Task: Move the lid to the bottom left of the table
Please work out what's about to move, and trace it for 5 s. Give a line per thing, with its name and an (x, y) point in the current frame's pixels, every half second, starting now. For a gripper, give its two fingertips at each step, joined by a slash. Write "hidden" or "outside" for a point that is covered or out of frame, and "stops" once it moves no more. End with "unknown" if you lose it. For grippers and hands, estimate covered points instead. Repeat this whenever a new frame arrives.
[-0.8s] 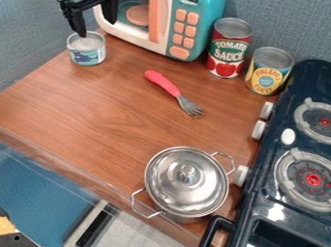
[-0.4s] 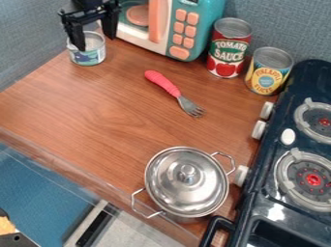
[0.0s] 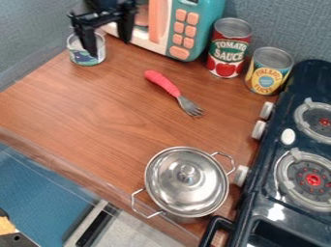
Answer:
silver pot lid: (187, 181) (187, 181) (187, 181) (187, 181) (187, 181) (186, 178) (179, 160) (144, 116) (81, 112) (40, 110) (23, 110)
black robot gripper: (94, 57)/(127, 43) (121, 105)/(163, 96) (147, 146)/(195, 141) (158, 167)/(207, 167) (170, 180)/(206, 181) (177, 179)/(198, 180) (172, 160)/(192, 159) (136, 116)/(151, 113) (75, 112)/(89, 107) (35, 110)/(48, 104) (17, 111)/(33, 102)

